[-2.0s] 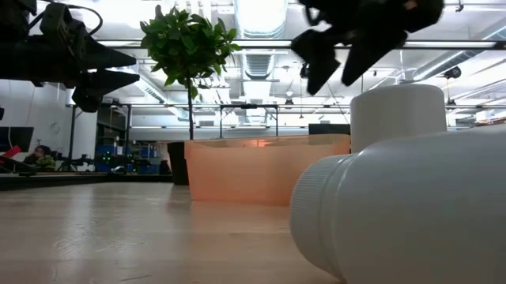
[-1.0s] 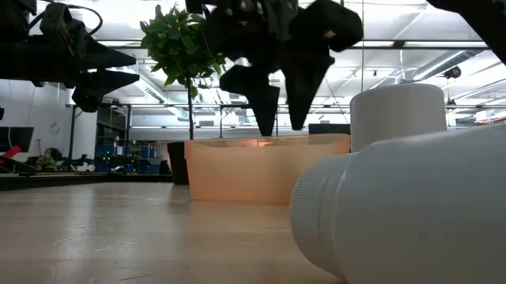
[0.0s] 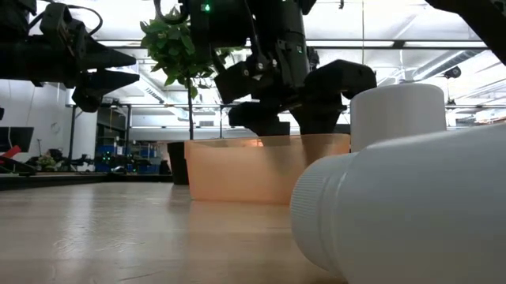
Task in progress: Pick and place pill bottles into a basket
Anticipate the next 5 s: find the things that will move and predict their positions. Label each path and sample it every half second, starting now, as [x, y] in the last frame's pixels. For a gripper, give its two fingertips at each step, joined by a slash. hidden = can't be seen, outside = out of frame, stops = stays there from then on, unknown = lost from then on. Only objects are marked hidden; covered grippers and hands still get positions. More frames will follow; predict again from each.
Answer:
white pill bottle: hidden hidden hidden [205, 88] [221, 89] [242, 120] [257, 114] [292, 119] [323, 133] [329, 143] [328, 144]
robot's right gripper: [313, 173]/[286, 174] [310, 181]/[295, 182] [247, 127]/[241, 130] [188, 71]/[191, 79] [210, 66]/[214, 76] [232, 103]/[238, 110] [241, 88]/[244, 99] [286, 94]/[286, 106] [320, 112]/[319, 120] [320, 115]/[320, 122] [319, 117]/[320, 125]

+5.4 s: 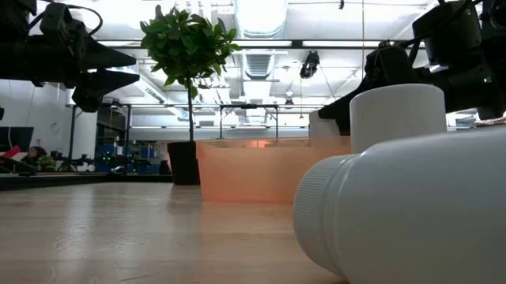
white pill bottle: [327, 145] hidden hidden hidden hidden hidden hidden [285, 142] [278, 56] [338, 62] [393, 107]
robot's right gripper: [319, 116]/[320, 126] [320, 120]/[321, 129] [302, 95]/[304, 108] [294, 111]/[290, 122] [291, 126]/[287, 131] [280, 152]/[279, 154] [290, 175]/[287, 175] [271, 154]/[271, 156] [259, 37]/[261, 51] [321, 37]/[314, 55] [381, 74]/[365, 88]

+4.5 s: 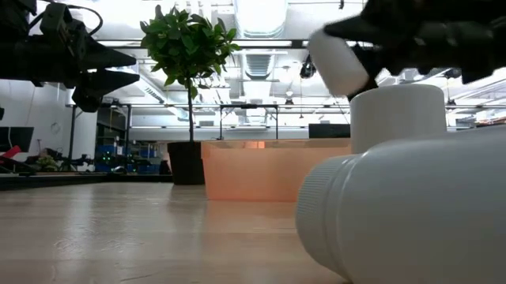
translucent orange basket: [282, 170] [282, 170] [267, 170] [252, 170] [242, 170] [235, 170] [228, 170] stops
white pill bottle: [338, 62] [393, 107] [380, 127] [367, 147] [350, 161] [310, 166] [304, 168] [319, 166] [324, 167] stops
robot's right gripper: [321, 37]/[314, 55] [381, 74]/[365, 88] [363, 127]/[344, 139] [341, 94]/[315, 112] [349, 140]/[329, 151] [295, 141]/[287, 148] [295, 140]/[288, 149] [314, 135]/[300, 146] [318, 136]/[298, 153] [326, 134]/[301, 155] [343, 98]/[300, 138]

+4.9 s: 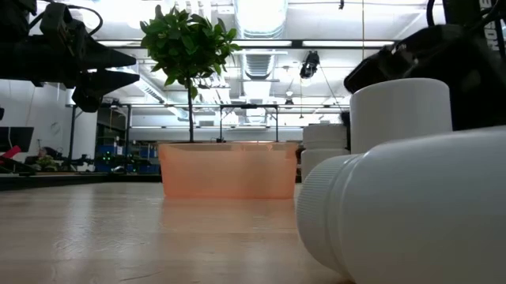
white pill bottle: [428, 209] [428, 209] [428, 209] [428, 209] [428, 209] [428, 209] [428, 209] [428, 209] [423, 210] [388, 199] [379, 198]
robot's right gripper: [339, 122]/[300, 154] [367, 71]/[322, 115] [384, 12]/[348, 69] outside/[353, 31] outside/[352, 5] outside outside outside outside outside outside

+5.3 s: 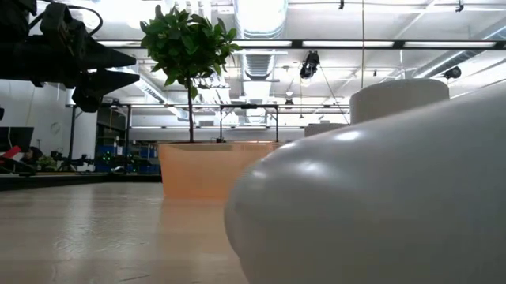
white pill bottle: [387, 202] [410, 210] [425, 212] [426, 210] [431, 210] stops
white pill bottle: hidden hidden hidden hidden hidden hidden hidden [335, 93] [307, 90] [277, 105] [275, 133]
robot's right gripper: outside outside outside outside outside outside [419, 2]/[419, 20] [344, 55]/[346, 66] [305, 69]/[307, 77] [267, 85]/[270, 92] [269, 112]/[272, 117]

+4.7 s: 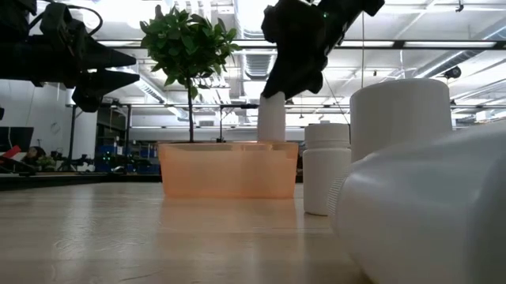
white pill bottle: [327, 170] [327, 170] [327, 170] [327, 170] [327, 170] [327, 170] [327, 170] [327, 170] [327, 170] [322, 159] [281, 119]
white pill bottle: [271, 118] [277, 147] [280, 161] [280, 168] stops
robot's right gripper: [266, 98]/[270, 105] [272, 126]/[274, 130] [274, 141]/[278, 144] [272, 141]/[276, 145] [265, 110]/[268, 120] [324, 77]/[313, 118] [357, 82]/[327, 113] [344, 98]/[314, 123] [332, 134]/[308, 152] [327, 134]/[314, 142] [275, 84]/[271, 94]

